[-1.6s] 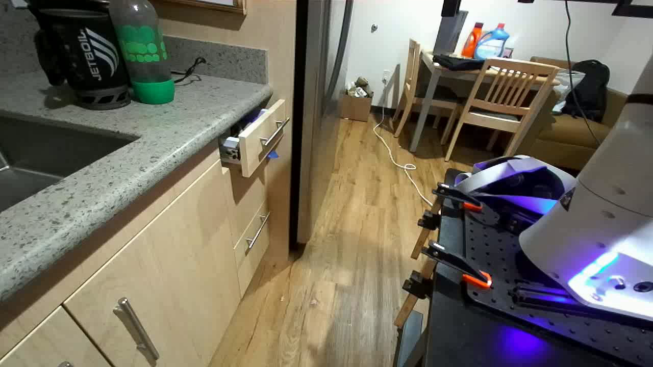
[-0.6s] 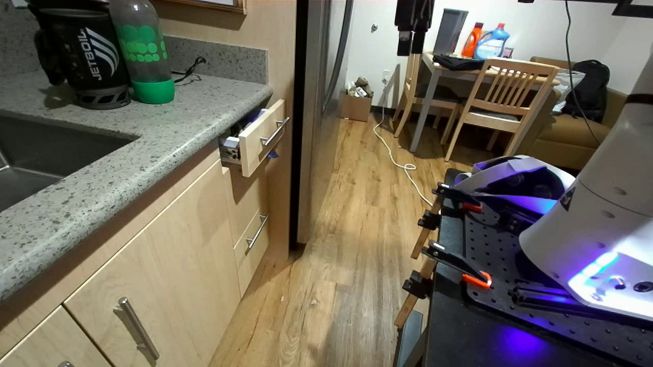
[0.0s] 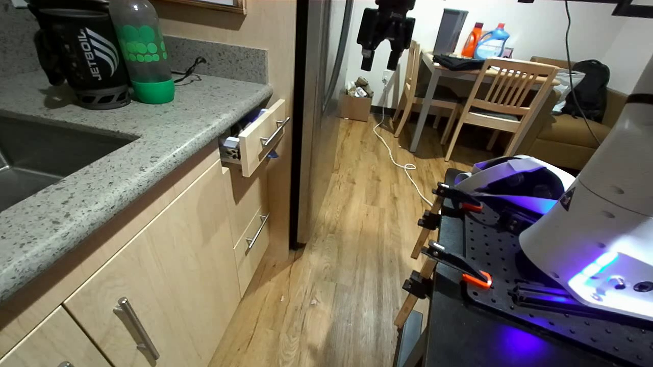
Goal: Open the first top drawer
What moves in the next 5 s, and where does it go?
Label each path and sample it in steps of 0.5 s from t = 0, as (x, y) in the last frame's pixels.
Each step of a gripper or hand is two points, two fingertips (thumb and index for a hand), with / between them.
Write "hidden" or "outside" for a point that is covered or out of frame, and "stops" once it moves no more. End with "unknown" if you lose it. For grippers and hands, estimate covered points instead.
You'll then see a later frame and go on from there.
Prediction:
gripper: (387, 69)/(364, 70) (381, 83)/(355, 86) (381, 83)/(355, 87) (372, 93)/(347, 102) (349, 117)/(320, 119) (343, 137)/(315, 130) (342, 139)/(316, 128) (326, 128)/(300, 118) (319, 128)/(293, 117) (299, 120)/(272, 106) (301, 121)/(275, 105)

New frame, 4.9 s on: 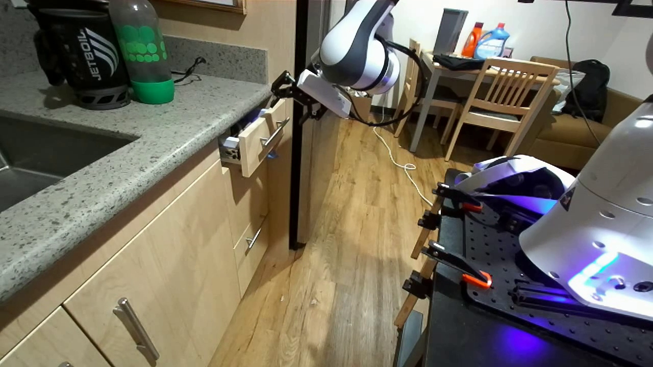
white VR controller: hidden hidden hidden hidden (646, 93) (643, 91) (643, 90) (643, 89) (645, 84) (638, 90) (631, 95)
human hand: outside outside outside outside (646, 94)/(633, 102) (643, 92)/(628, 101) (643, 91)/(627, 100) (643, 89)/(627, 99) (644, 87)/(631, 92) (638, 89)/(622, 99) (623, 97)/(612, 105)
gripper: (300, 121)/(274, 106) (311, 131)/(285, 117) (309, 136)/(283, 122) (306, 142)/(281, 128) (305, 143)/(281, 128) (303, 148)/(279, 133) (298, 144)/(279, 132) (291, 141)/(281, 134) (299, 141)/(276, 126) stops

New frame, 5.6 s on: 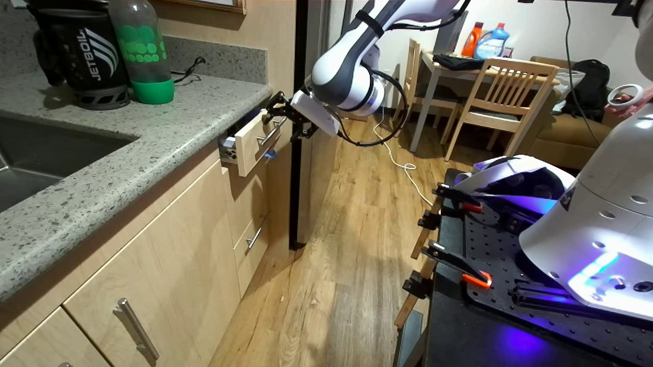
light wooden drawer with metal handle: (251, 138) (251, 138) (253, 139) (254, 139) (257, 141) (259, 143) stops
white VR controller: (625, 97) (625, 99) (635, 96) (647, 91) hidden hidden hidden hidden hidden hidden (614, 78)
human hand: (617, 99)/(607, 108) (617, 100)/(608, 109) (625, 98)/(616, 106) (647, 95)/(640, 100) (652, 94)/(647, 99) outside outside outside outside outside (608, 77)/(594, 89)
gripper: (291, 139)/(268, 123) (282, 138)/(272, 131) (278, 136)/(272, 133) (279, 137)/(274, 133) (288, 138)/(283, 135) (295, 140)/(290, 136) (298, 140)/(293, 137) (303, 142)/(298, 138) stops

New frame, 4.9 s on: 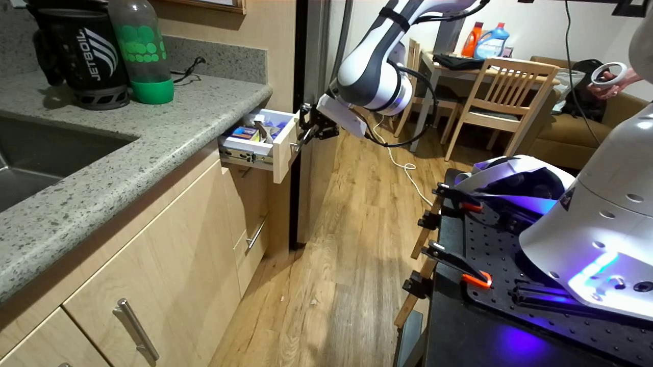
light wooden drawer with metal handle: (263, 144) (263, 144) (264, 144) (266, 144) (267, 144) (269, 145) (271, 145) (273, 145) stops
white VR controller: (610, 76) (624, 81) (640, 84) hidden hidden hidden hidden hidden hidden hidden hidden
human hand: (604, 75)/(590, 88) (618, 80)/(606, 92) (637, 85)/(626, 95) (647, 90)/(639, 97) outside outside outside outside outside outside outside
gripper: (306, 142)/(301, 139) (305, 142)/(300, 139) (307, 142)/(302, 139) (310, 143)/(305, 140) (314, 143)/(309, 141) (318, 144)/(313, 142) (322, 145)/(317, 142) (326, 145)/(320, 143) (329, 146)/(324, 144) stops

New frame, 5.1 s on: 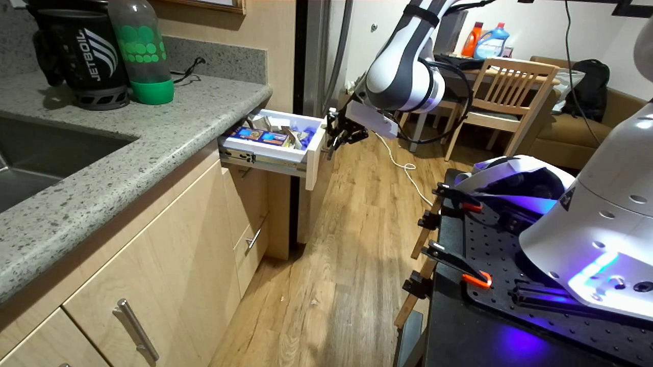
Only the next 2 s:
gripper: (335, 147)/(330, 145) (340, 148)/(335, 146) (348, 149)/(342, 147) stops

